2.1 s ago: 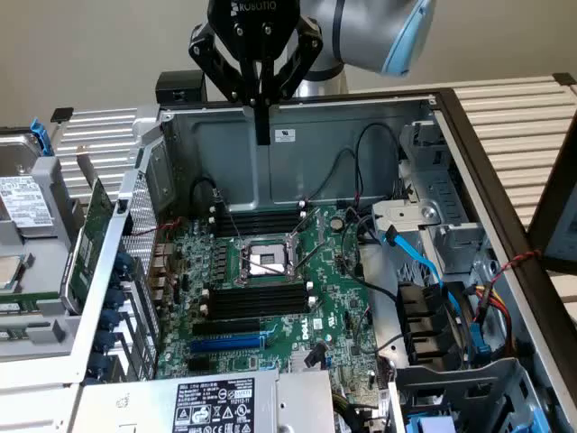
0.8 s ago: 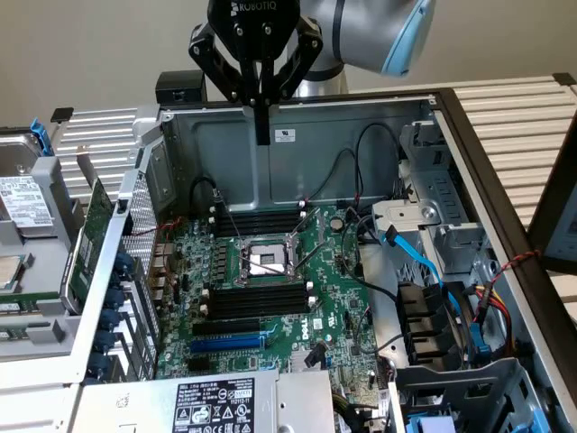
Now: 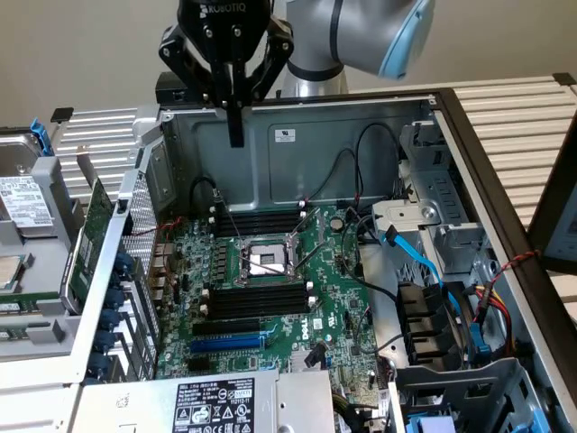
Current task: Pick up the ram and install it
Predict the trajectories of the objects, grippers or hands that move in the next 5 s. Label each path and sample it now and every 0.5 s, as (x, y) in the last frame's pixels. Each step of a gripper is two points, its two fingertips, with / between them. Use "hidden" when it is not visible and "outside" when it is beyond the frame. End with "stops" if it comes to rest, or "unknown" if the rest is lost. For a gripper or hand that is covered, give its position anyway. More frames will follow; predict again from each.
black Robotiq gripper: (234, 147)/(241, 147) (212, 149)/(220, 149) (192, 150)/(199, 150) (171, 152)/(178, 151) (149, 154)/(156, 153) (127, 157)/(134, 156) (105, 160)/(113, 159) (84, 163)/(91, 162) (63, 166)/(70, 165) (44, 169)/(50, 168) (26, 172)/(29, 171)

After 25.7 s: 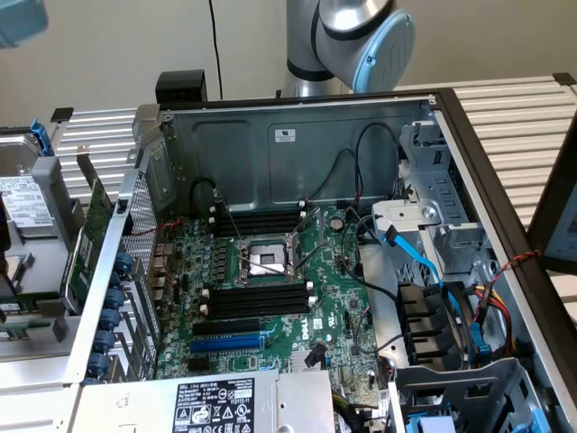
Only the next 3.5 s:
green RAM stick: (7, 334) (7, 334) (7, 334) (7, 334) (7, 334) (7, 331) (6, 325) (3, 310)
black Robotiq gripper: (3, 321)/(13, 294) (6, 327)/(16, 300) (9, 332)/(18, 306) (12, 338)/(21, 312) (15, 340)/(23, 318) (15, 334)/(20, 321) (13, 324)/(15, 318) (4, 309)/(7, 304)

